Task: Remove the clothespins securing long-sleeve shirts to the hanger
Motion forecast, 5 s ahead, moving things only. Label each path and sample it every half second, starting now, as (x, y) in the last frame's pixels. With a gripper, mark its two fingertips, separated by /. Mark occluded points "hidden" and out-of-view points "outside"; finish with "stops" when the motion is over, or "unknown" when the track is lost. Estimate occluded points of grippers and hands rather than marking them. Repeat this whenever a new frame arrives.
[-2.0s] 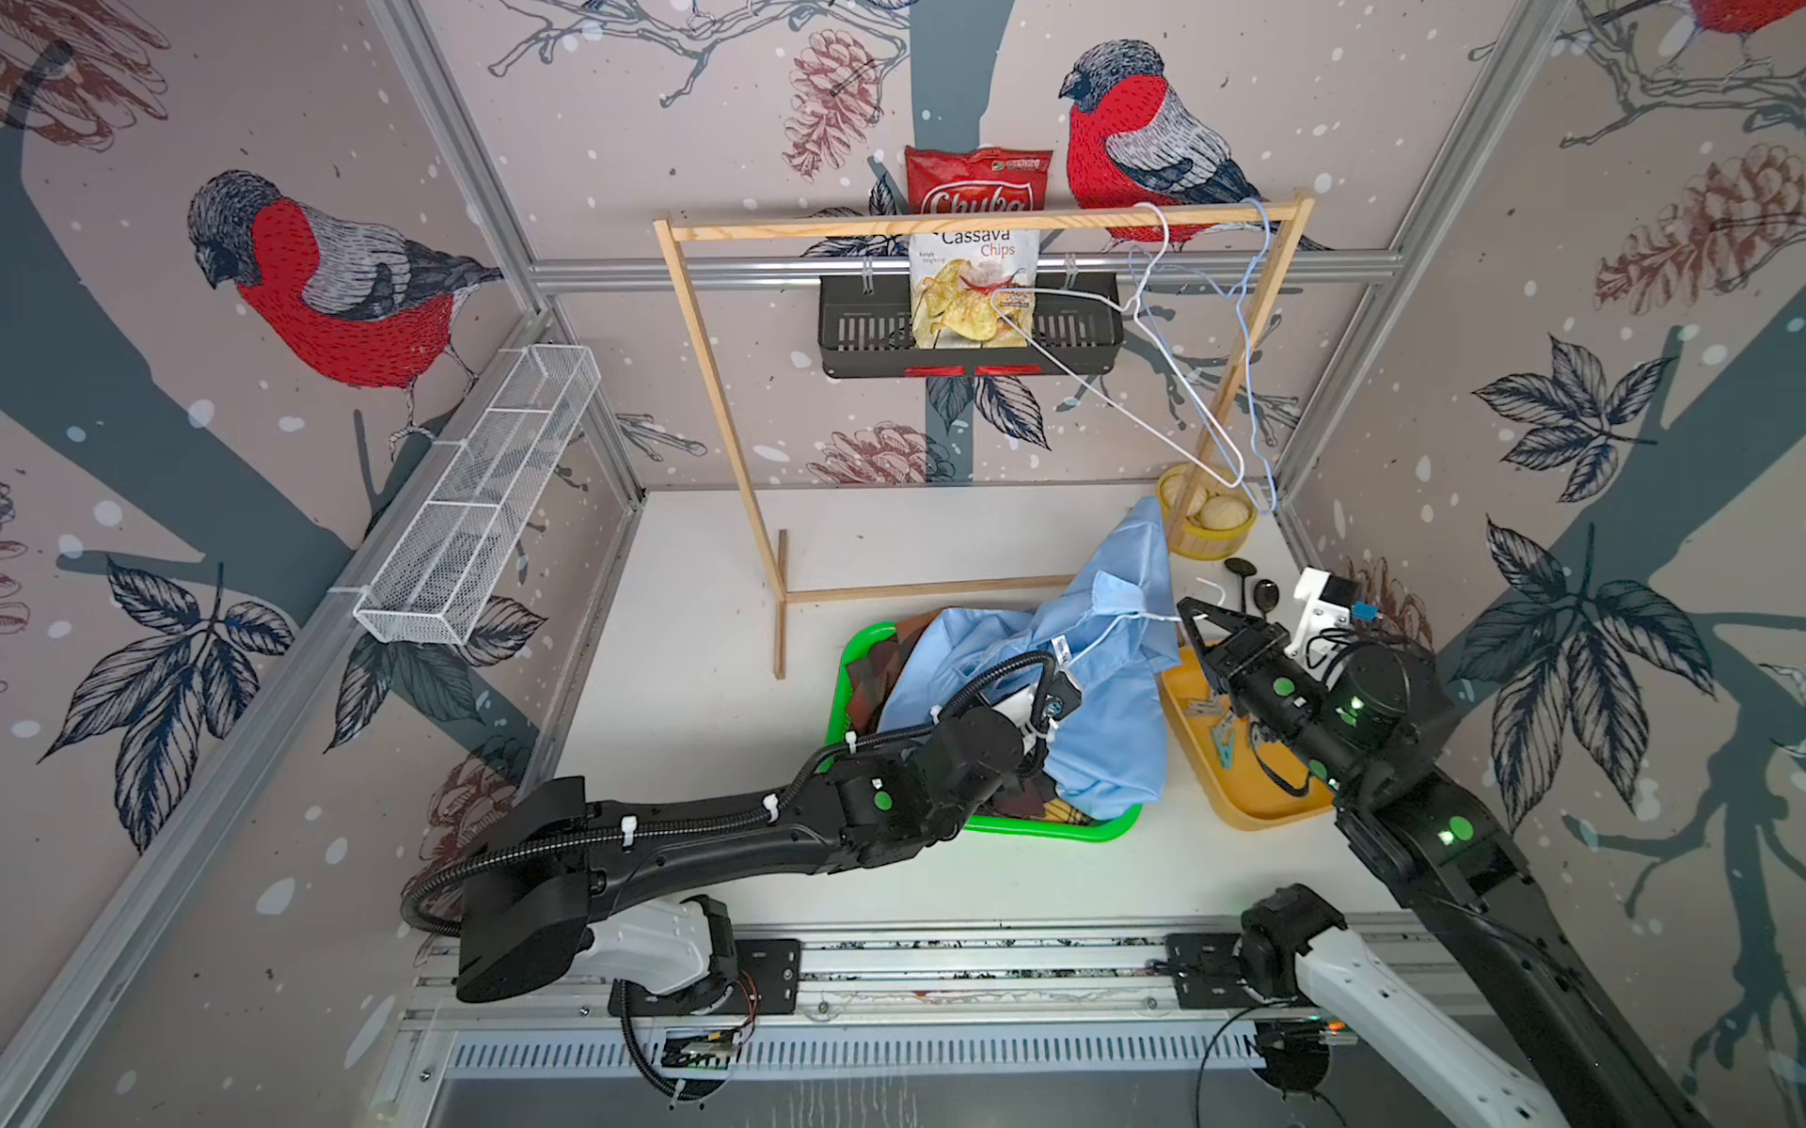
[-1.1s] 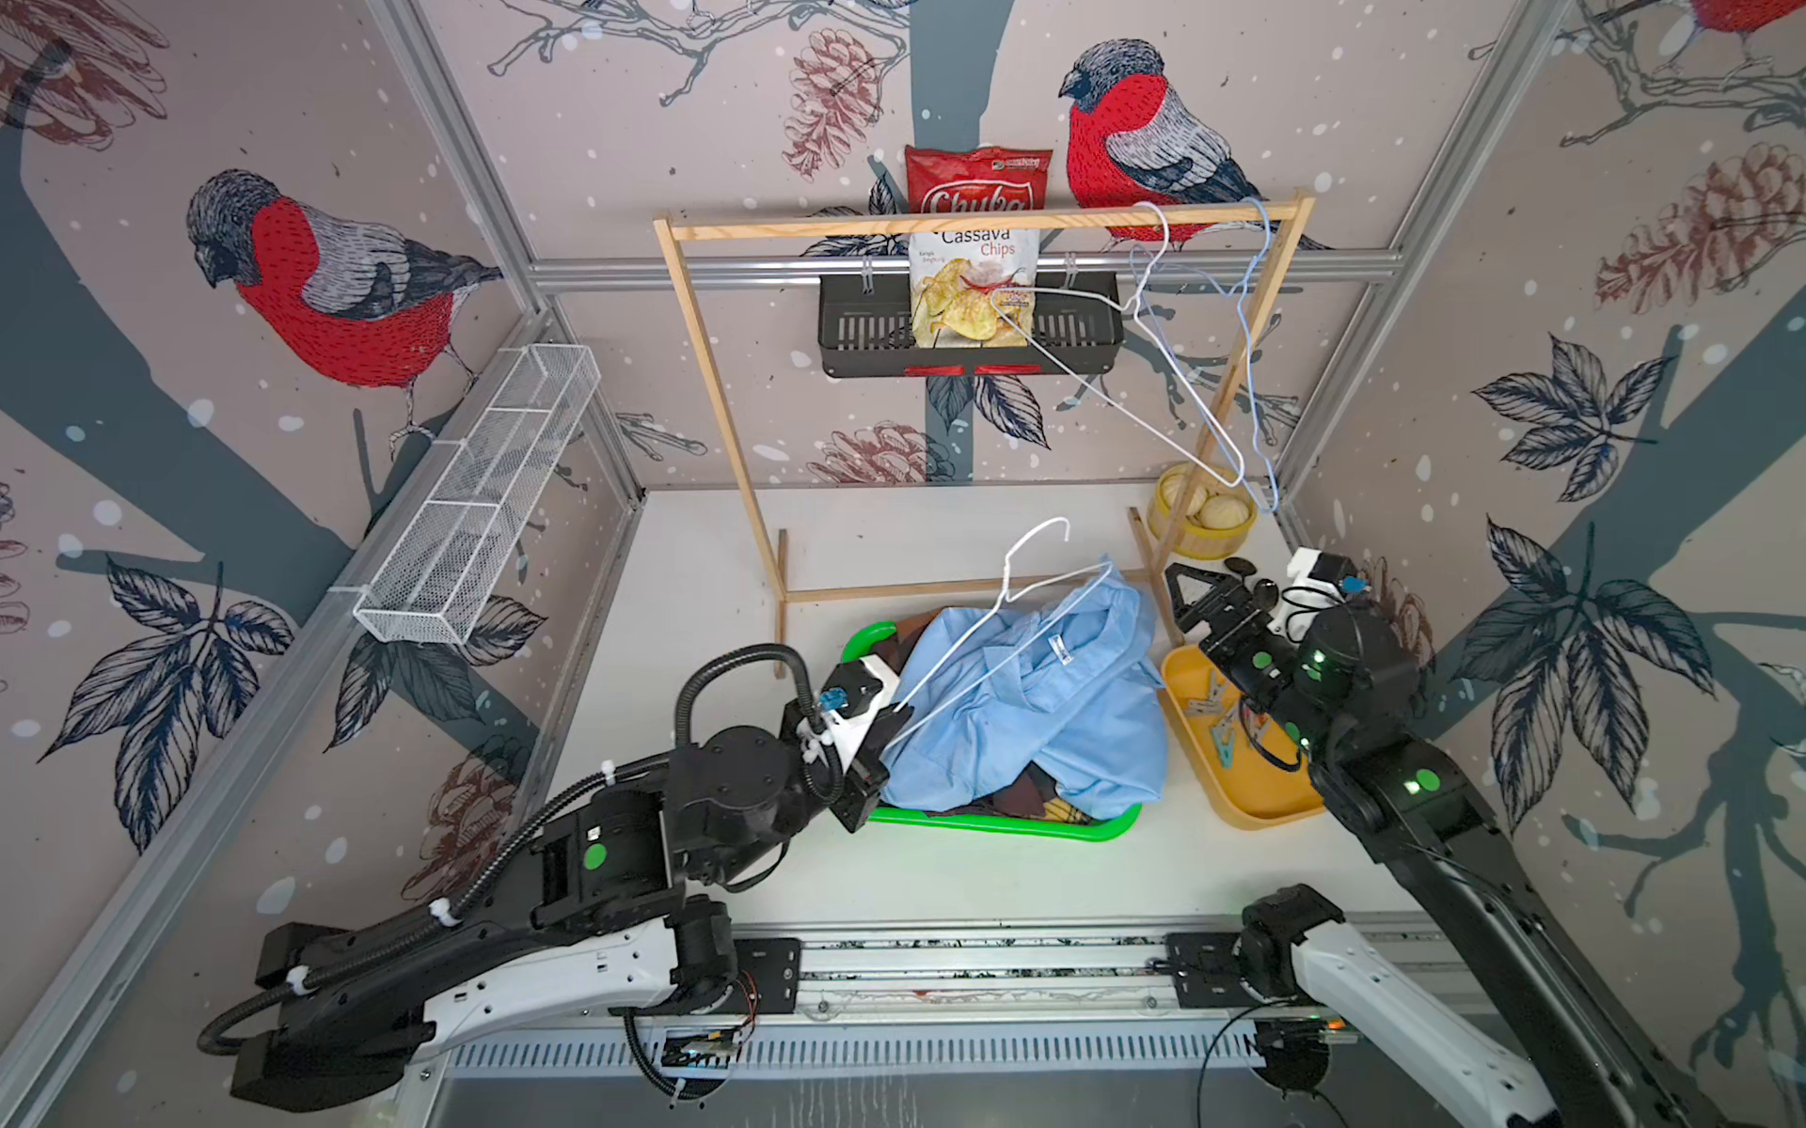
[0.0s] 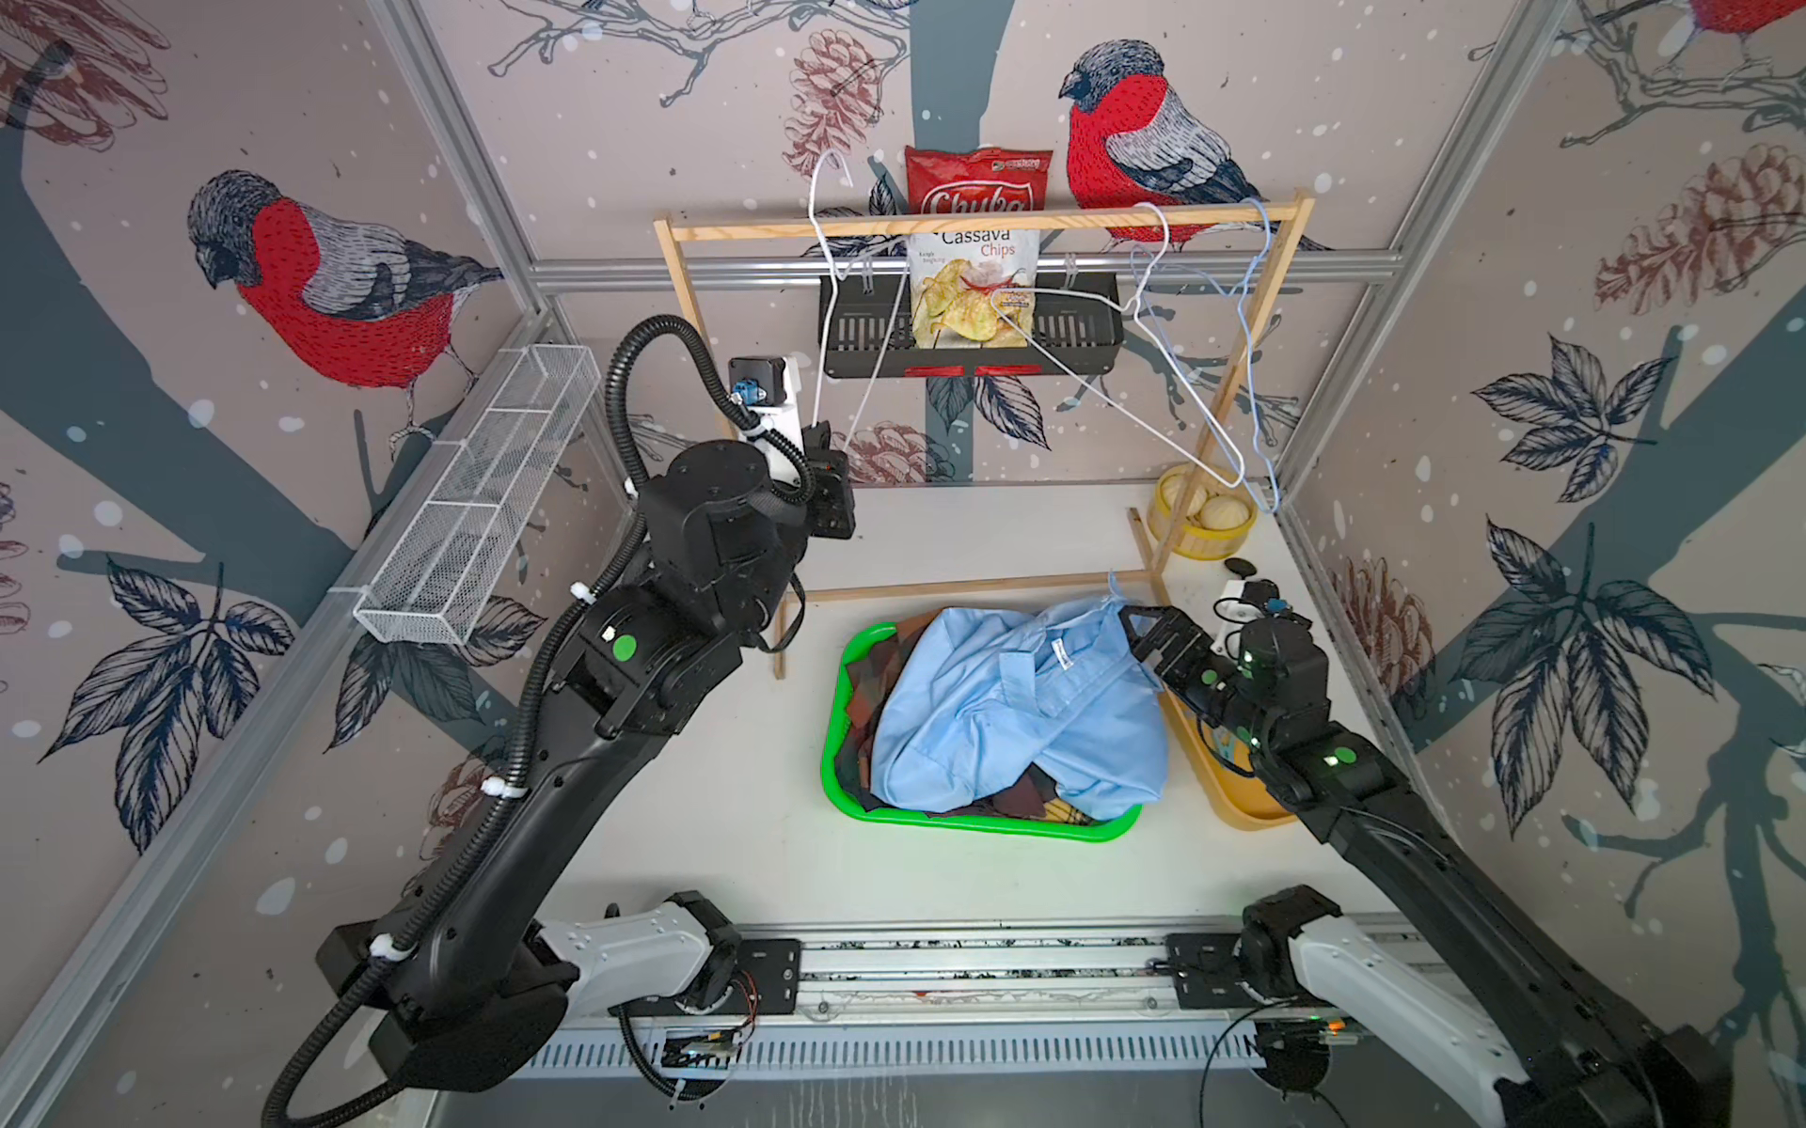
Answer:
white wire hanger: (855, 302) (875, 310) (870, 337) (872, 357) stops
light blue shirt: (1021, 705) (1021, 705) (1021, 705) (1020, 704) (1013, 697) (999, 708) (982, 699) (1006, 697) (1023, 701) stops
robot's left gripper: (822, 429)/(826, 429) (838, 423)/(841, 423) (812, 453)/(866, 456) (755, 493)/(845, 507) (758, 579)/(840, 595) (756, 597)/(836, 610) (820, 615)/(888, 630) (863, 646)/(926, 659) (897, 695)/(957, 706) (892, 715)/(953, 725) (900, 713)/(961, 724)
robot's right gripper: (1123, 610)/(1163, 649) (1127, 625)/(1166, 663) (1140, 612)/(1180, 653) (1104, 607)/(1141, 647) (1052, 593)/(1053, 594) (960, 662)/(963, 662) (932, 723)/(936, 723) (926, 717)/(966, 719) (1007, 693)/(1059, 695) (1114, 603)/(1163, 635) (1039, 599)/(1059, 611)

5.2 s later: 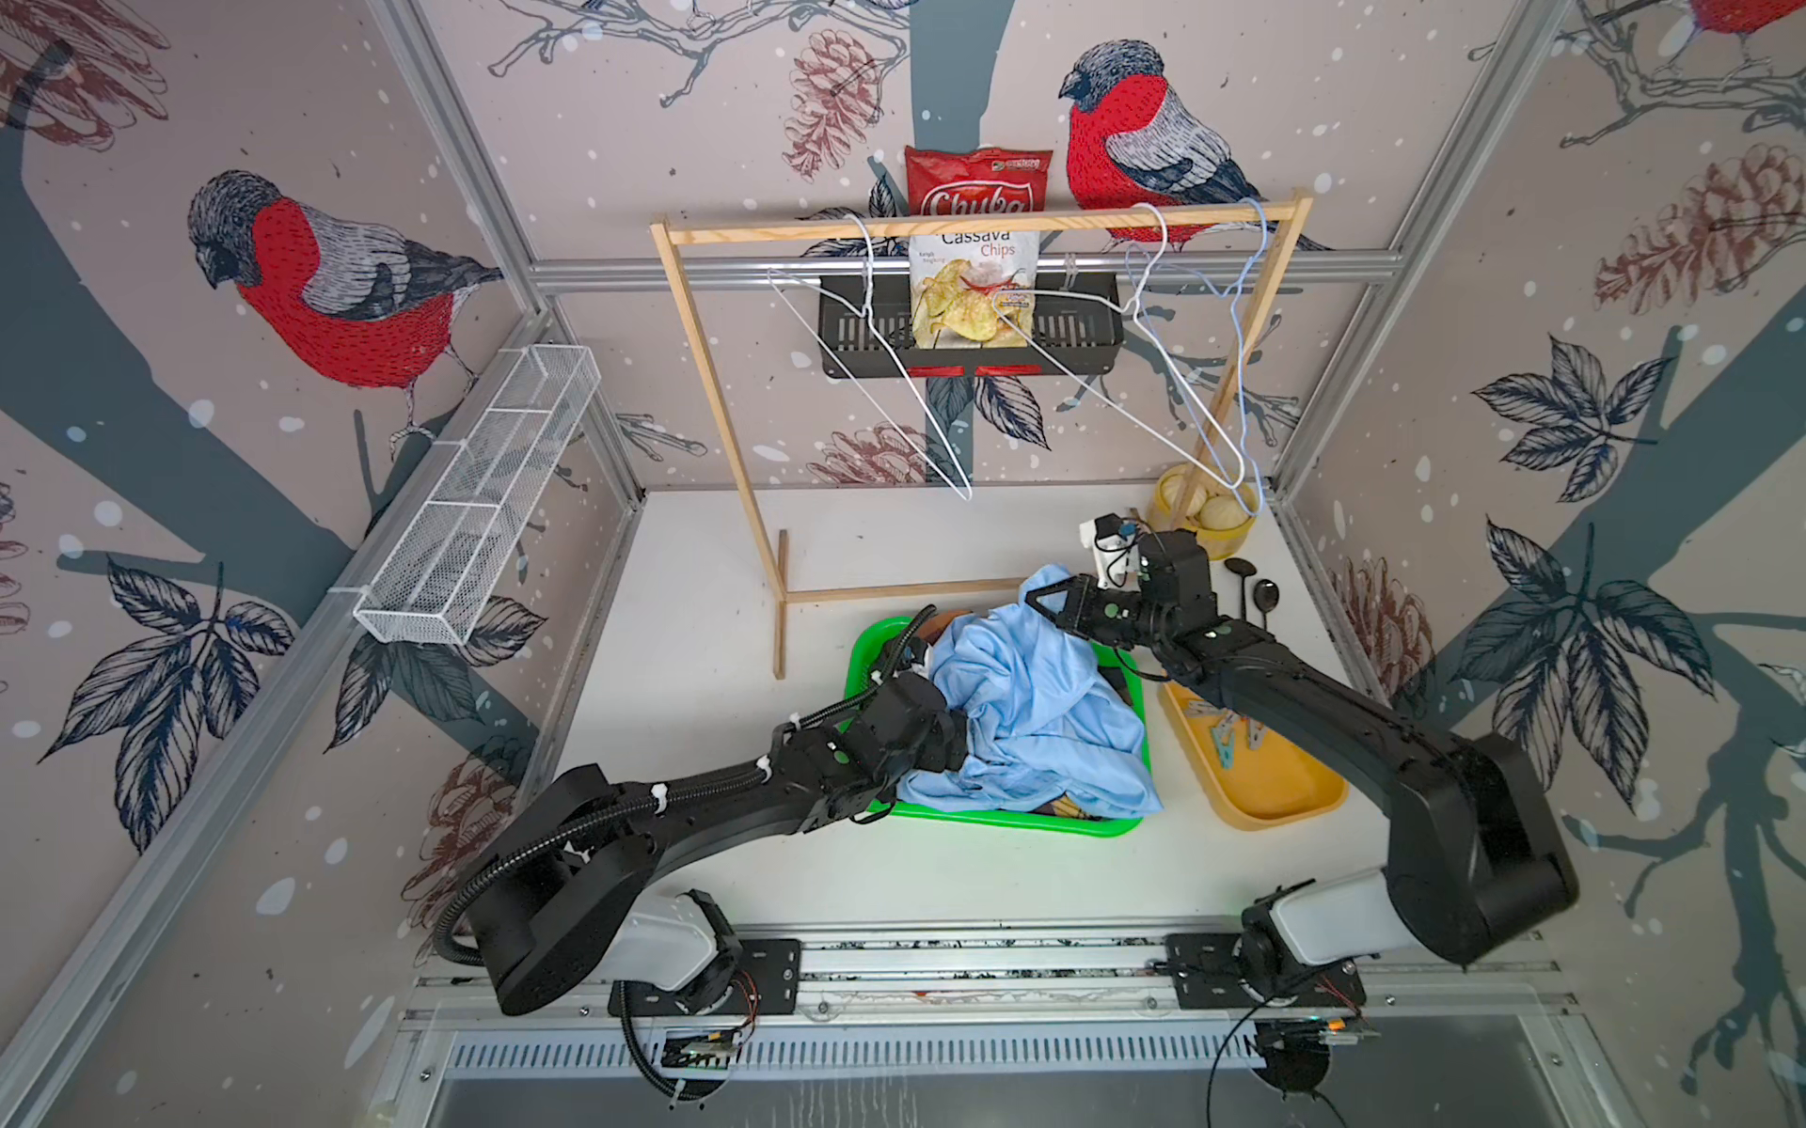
green plastic basket: (996, 725) (996, 722) (988, 708) (985, 691) (996, 688) (1004, 689) (1010, 691) (1007, 691) (988, 685) stops
robot's left gripper: (904, 710)/(966, 720) (889, 686)/(956, 695) (849, 689)/(919, 698) (907, 674)/(973, 686) (903, 708)/(965, 710) (914, 709)/(978, 714) (926, 666)/(994, 678) (883, 613)/(949, 615) (892, 578)/(952, 574) (940, 625)/(975, 628) (946, 673)/(963, 672)
robot's right gripper: (1026, 597)/(1027, 598) (996, 681)/(997, 680) (989, 721)/(990, 721) (968, 712)/(996, 711) (1011, 707)/(1059, 704) (1094, 607)/(1148, 624) (1037, 636)/(1090, 648) (1006, 681)/(1059, 687) (989, 685)/(1038, 688) stops

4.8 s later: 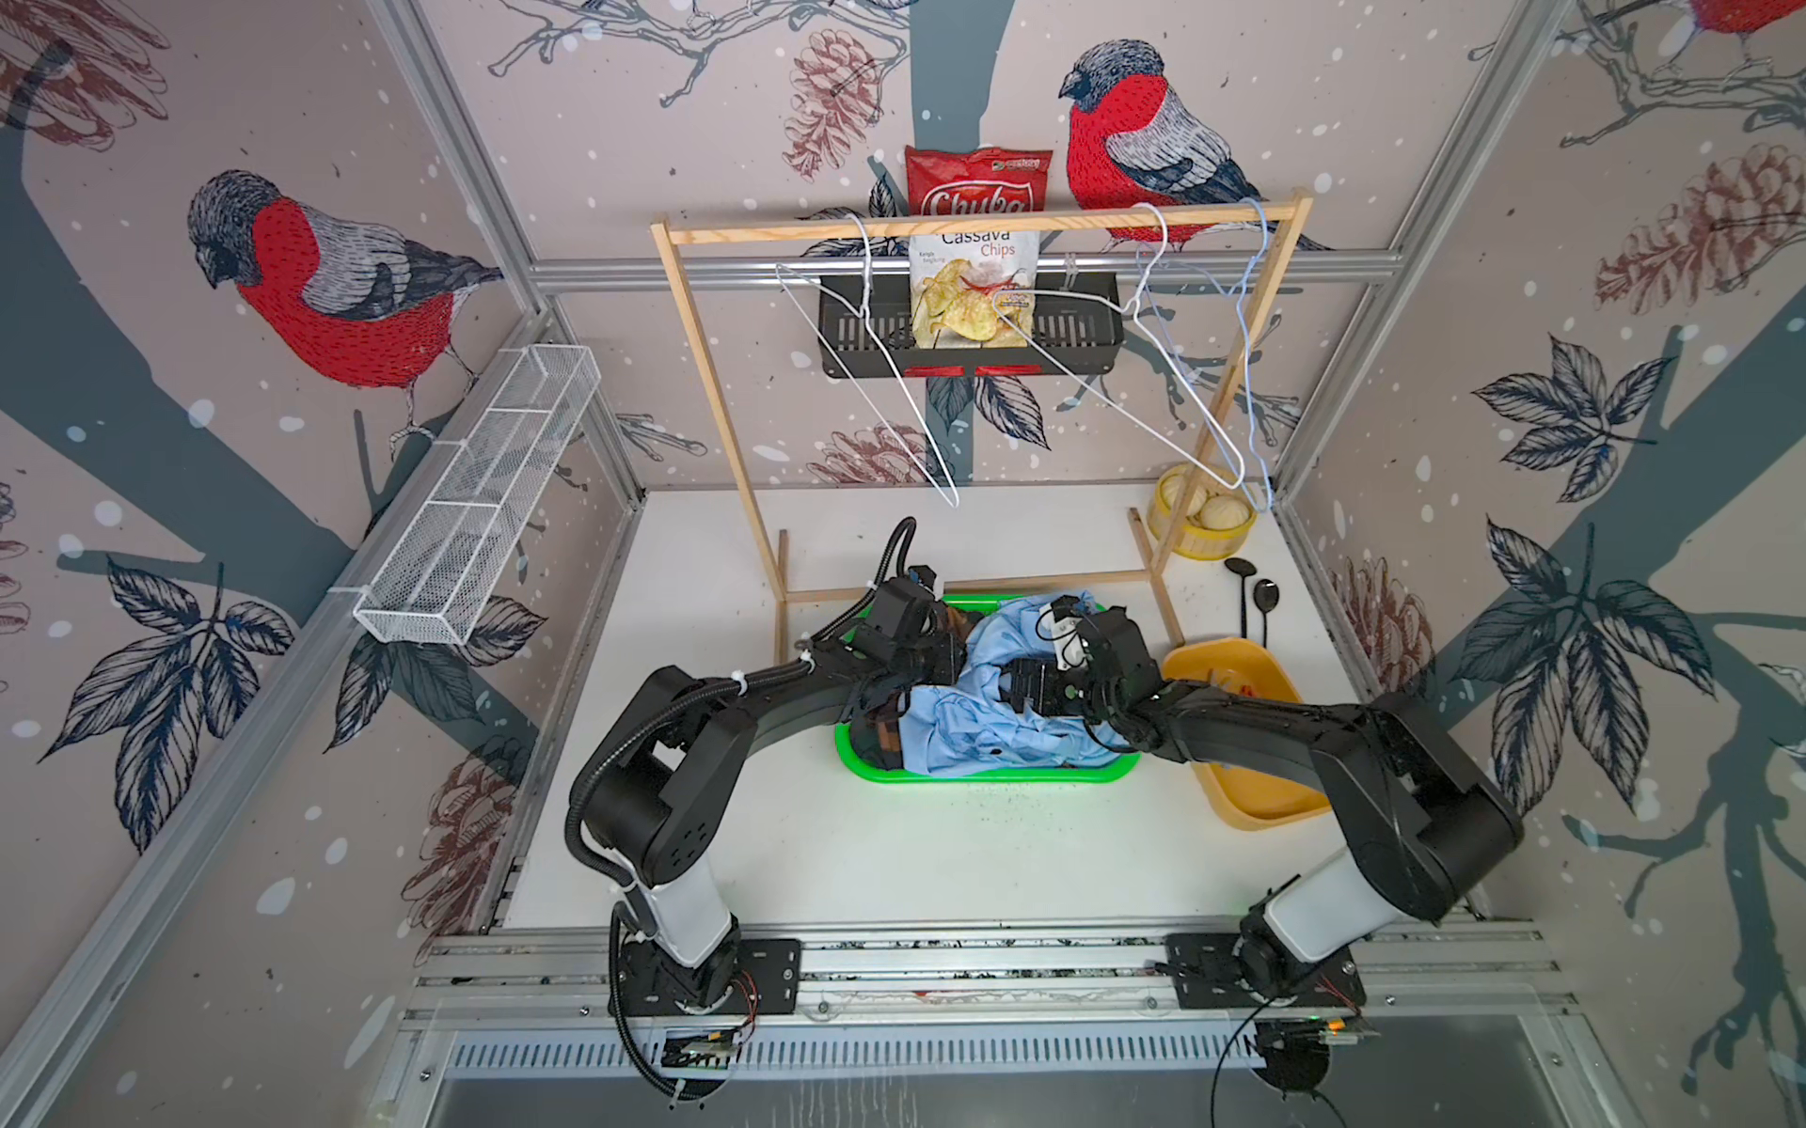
robot's left gripper: (948, 654)/(969, 655) (941, 674)/(959, 672) (938, 674)/(958, 670) (938, 675)/(960, 670) (939, 667)/(965, 661) (929, 645)/(962, 637) (919, 630)/(982, 628) (854, 591)/(920, 586) (717, 616)/(794, 606) (676, 636)/(747, 618) (675, 661)/(746, 643)
robot's right gripper: (988, 688)/(1038, 689) (1013, 674)/(1063, 682) (1079, 615)/(1132, 635) (1017, 641)/(1050, 646) (994, 642)/(1026, 649) (992, 617)/(1033, 629) (1004, 573)/(1055, 585) (1046, 555)/(1101, 569) (1177, 582)/(1246, 609) (1210, 606)/(1279, 635) (1212, 625)/(1284, 646)

